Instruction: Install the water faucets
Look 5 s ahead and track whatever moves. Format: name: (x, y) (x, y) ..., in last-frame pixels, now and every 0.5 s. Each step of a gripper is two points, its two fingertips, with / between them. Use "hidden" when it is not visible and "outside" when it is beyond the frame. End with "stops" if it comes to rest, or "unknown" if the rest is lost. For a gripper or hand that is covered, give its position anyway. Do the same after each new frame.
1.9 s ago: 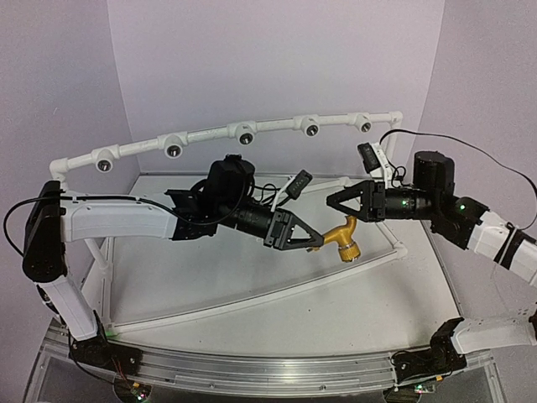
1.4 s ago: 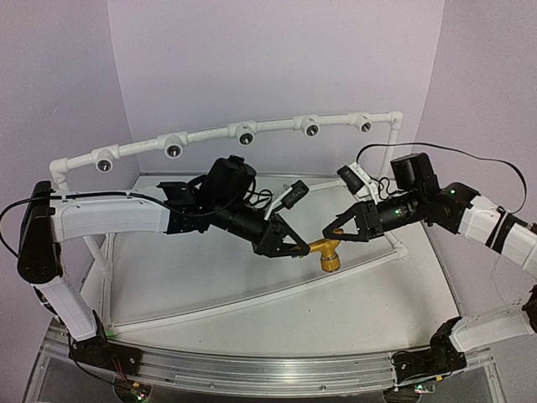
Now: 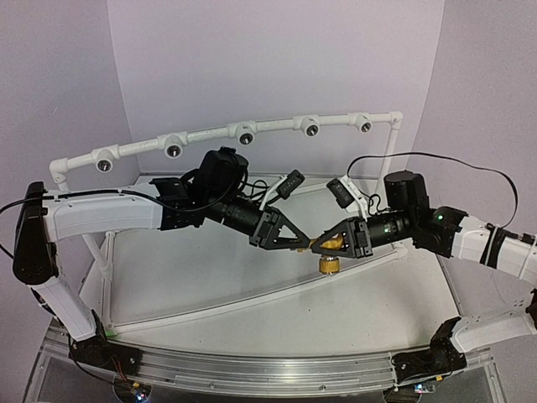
yellow faucet: (326, 251) (357, 213) (404, 153) (405, 149) (407, 156) (402, 146) (389, 140) (385, 138) (381, 137) stops
left gripper: (309, 246)/(308, 240) (305, 230)/(305, 225) (336, 261)/(335, 255) (357, 278)/(349, 268) (353, 278)/(346, 268) stops
right gripper: (311, 250)/(315, 243) (343, 210)/(349, 203) (391, 152)/(398, 144) (394, 147)/(399, 140) (395, 156)/(399, 147) (390, 146)/(395, 137) (377, 141)/(382, 132) (373, 140)/(378, 131) (369, 139)/(374, 130) stops

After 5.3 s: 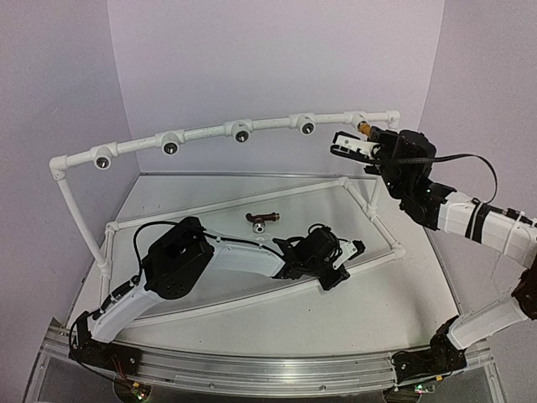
yellow faucet: (378, 135) (376, 135) (374, 134) (372, 133) (371, 134) (369, 135) (367, 136) (366, 136) (364, 136) stops
right gripper: (368, 136)/(373, 127) (366, 134)/(371, 126) (364, 133)/(370, 125) (362, 131)/(368, 123) (361, 131)/(367, 124) (359, 131)/(367, 124) (358, 131)/(366, 124) (357, 130)/(366, 125) (356, 129)/(365, 124) stops

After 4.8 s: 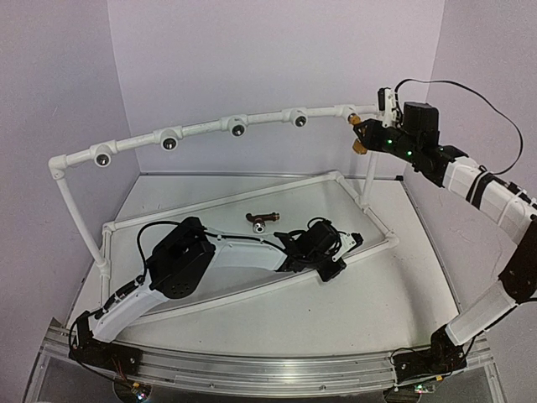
yellow faucet: (362, 134) (360, 133) (357, 131) (356, 129) (354, 127) stops
right gripper: (353, 128)/(362, 123) (352, 126)/(361, 123) (350, 123)/(359, 124) (349, 122)/(357, 124) (349, 119)/(356, 124) (350, 116)/(354, 124) (352, 115)/(353, 125) (354, 114)/(352, 125) (357, 116)/(352, 127) stops

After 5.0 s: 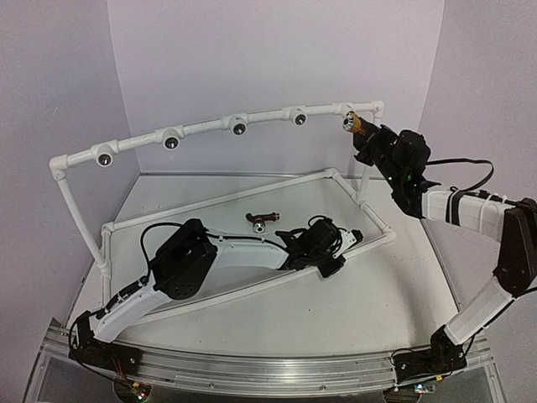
yellow faucet: (355, 124) (367, 129) (370, 134) (366, 137) (364, 139) (372, 140) (375, 147) (380, 148) (389, 137) (385, 134) (384, 132)
left gripper: (345, 262)/(341, 254) (349, 267)/(344, 259) (352, 271)/(347, 263) stops
right gripper: (359, 118)/(354, 128) (375, 122)/(366, 138) (384, 117)/(369, 147) (375, 120)/(366, 144) (367, 126)/(367, 138) (366, 127)/(373, 127) (361, 139)/(369, 132) (362, 148)/(367, 138) (370, 139)/(376, 129) (367, 137)/(373, 127) (366, 135)/(372, 125)

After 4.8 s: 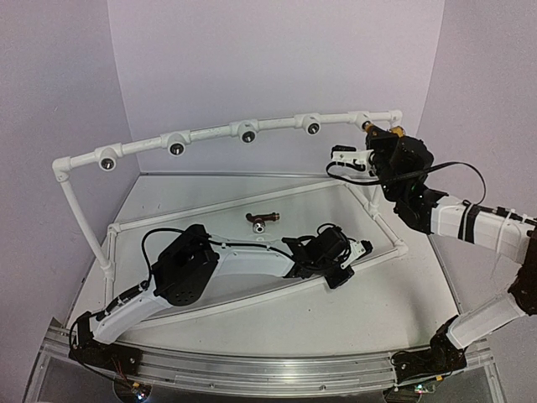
yellow faucet: (384, 133) (382, 132) (380, 131) (380, 131) (379, 132) (379, 132) (374, 131) (371, 131) (368, 133) (364, 133) (360, 133)
right gripper: (367, 135)/(373, 125) (365, 134)/(370, 124) (363, 134)/(368, 124) (363, 133)/(368, 123) (364, 132)/(369, 122) (364, 132)/(370, 122) (362, 129)/(369, 121) (360, 128)/(368, 121) (358, 128)/(367, 122) (355, 126)/(365, 121) (353, 123)/(363, 120)

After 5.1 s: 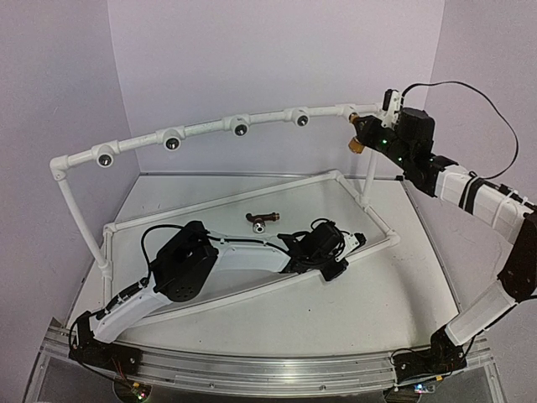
yellow faucet: (359, 133) (357, 130) (353, 127) (356, 134) (360, 141) (367, 139) (374, 137) (367, 135) (361, 133) (353, 128) (348, 123)
right gripper: (352, 123)/(362, 120) (355, 119)/(361, 125) (357, 116)/(357, 128) (361, 121)/(361, 133) (365, 126)/(366, 137) (364, 129)/(369, 131) (363, 132)/(373, 124) (358, 127)/(368, 122) (353, 122)/(363, 121) (352, 116)/(357, 124) (352, 113)/(352, 126)

